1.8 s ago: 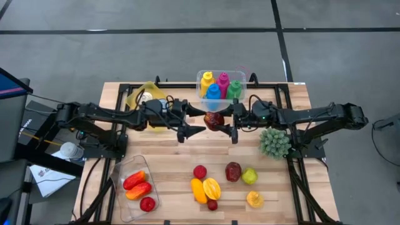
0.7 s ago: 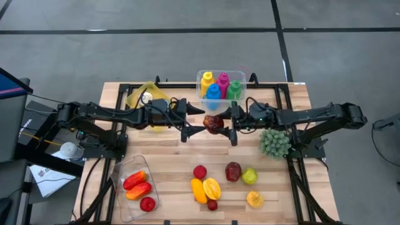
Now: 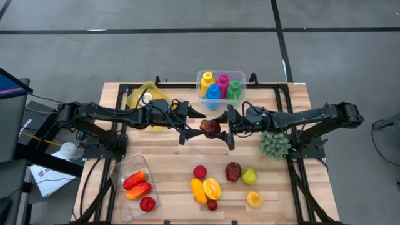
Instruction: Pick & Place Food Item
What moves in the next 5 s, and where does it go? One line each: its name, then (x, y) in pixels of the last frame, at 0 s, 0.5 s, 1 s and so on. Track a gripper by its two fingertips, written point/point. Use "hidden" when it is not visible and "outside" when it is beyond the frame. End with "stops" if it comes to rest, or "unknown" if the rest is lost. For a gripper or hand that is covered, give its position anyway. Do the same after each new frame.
dark red pomegranate: (210, 128) (210, 129) (210, 130) (209, 131) (186, 141) (154, 167) (130, 195) (131, 206) (132, 206) stops
robot's left gripper: (206, 117)/(206, 131) (206, 118)/(206, 131) (206, 122)/(205, 131) (206, 123)/(205, 132) (189, 128)/(188, 137) (144, 160)/(144, 167) (134, 184)/(133, 193) (136, 197)/(135, 207) (136, 197)/(135, 207) (133, 197)/(131, 211) (163, 163)/(160, 177)
robot's right gripper: (209, 133)/(210, 122) (209, 133)/(210, 122) (209, 134)/(210, 122) (214, 135)/(214, 120) (225, 134)/(227, 119) (224, 136)/(226, 121) (221, 139)/(223, 125) stops

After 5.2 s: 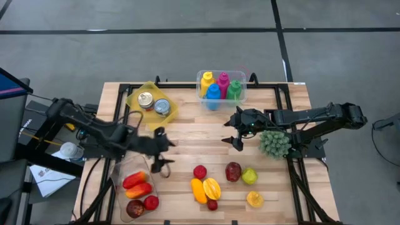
bright red round fruit: (200, 172) (200, 172) (200, 172) (199, 171) (191, 163) (169, 151) (142, 153) (138, 160) (135, 163) (133, 166) (136, 170)
robot's left gripper: (175, 147)/(174, 161) (201, 157)/(197, 170) (205, 166)/(198, 178) (205, 167)/(198, 178) (199, 157)/(194, 167) (173, 145)/(172, 155) (143, 148)/(143, 154) (139, 157)/(140, 166) (135, 160)/(136, 170) (132, 160)/(133, 171) (136, 163)/(137, 175)

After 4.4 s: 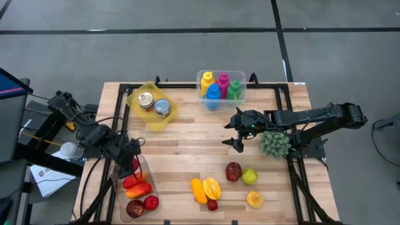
bright red round fruit: (132, 165) (136, 169) (138, 168) (139, 168) (140, 168) (140, 168) (141, 168) (141, 168) hidden (141, 168) (141, 168)
yellow starfruit: (212, 188) (212, 188) (212, 188) (212, 188) (212, 188) (212, 188) (212, 188) (212, 188) (212, 188) (212, 188) (208, 179)
robot's left gripper: (133, 159)/(134, 170) (136, 162)/(136, 174) (141, 161)/(142, 172) (139, 160)/(140, 173) (140, 161)/(142, 175) (173, 153)/(171, 169) (196, 173)/(190, 187) (212, 192)/(204, 206) (198, 181)/(196, 197) (181, 146)/(182, 162) (177, 141)/(178, 157)
robot's right gripper: (222, 142)/(224, 128) (222, 141)/(224, 128) (222, 139)/(225, 126) (222, 140)/(225, 126) (222, 140)/(225, 126) (222, 140)/(225, 126) (222, 140)/(225, 127) (223, 148)/(226, 134) (224, 187)/(221, 171) (216, 209)/(211, 194) (213, 212)/(209, 198)

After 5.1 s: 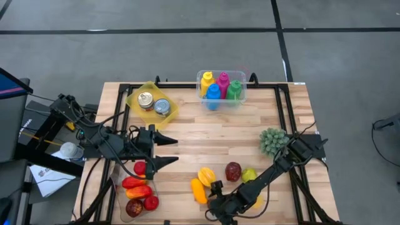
small dark red plum: hidden hidden (210, 178) (209, 157) (207, 151) (206, 149) (206, 148) (206, 148) (206, 149) hidden hidden
robot's left gripper: (177, 141)/(178, 157) (177, 142)/(178, 157) (186, 146)/(190, 160) (198, 147)/(204, 152) (199, 144)/(205, 148) (206, 144)/(212, 148) (208, 144)/(214, 149) (208, 146)/(212, 149) (205, 149)/(208, 153) (147, 160)/(152, 166) (131, 168)/(136, 176)
robot's right gripper: (213, 211)/(209, 197) (212, 205)/(210, 198) (208, 182)/(207, 173) (207, 159)/(207, 149) (206, 155)/(207, 146) (205, 152)/(206, 142) (205, 151)/(206, 142) (205, 151)/(206, 141) (212, 154)/(213, 139) (241, 156)/(241, 140) (240, 158)/(240, 142)

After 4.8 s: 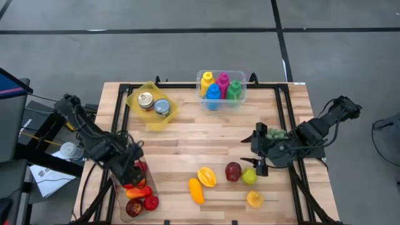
yellow starfruit: (207, 177) (207, 177) (207, 177) (207, 177) (207, 177) (207, 177) (207, 177) (207, 175) (208, 168) (210, 161) (201, 159)
robot's left gripper: (134, 167)/(140, 174) (129, 170)/(135, 177) (122, 171)/(131, 176) (120, 172)/(131, 177) (146, 183)/(152, 188) (194, 169)/(195, 182) (208, 167)/(207, 180) (209, 166)/(206, 179) (211, 173)/(207, 183) (208, 173)/(207, 176) (205, 153)/(205, 153)

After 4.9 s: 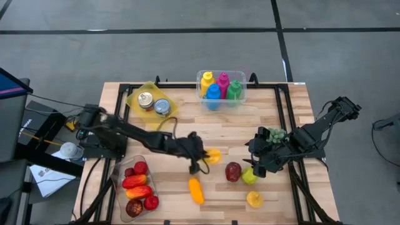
yellow starfruit: (211, 156) (163, 171) (144, 186) (135, 181) (128, 175) stops
robot's left gripper: (210, 156)/(210, 157) (163, 162)/(163, 162) (142, 187)/(142, 187) (128, 177)/(128, 177) (126, 175)/(126, 176) (124, 173)/(124, 173) (124, 174)/(125, 175) (123, 172)/(125, 177) (123, 171)/(127, 178) (122, 171)/(126, 178) (120, 174)/(126, 180)

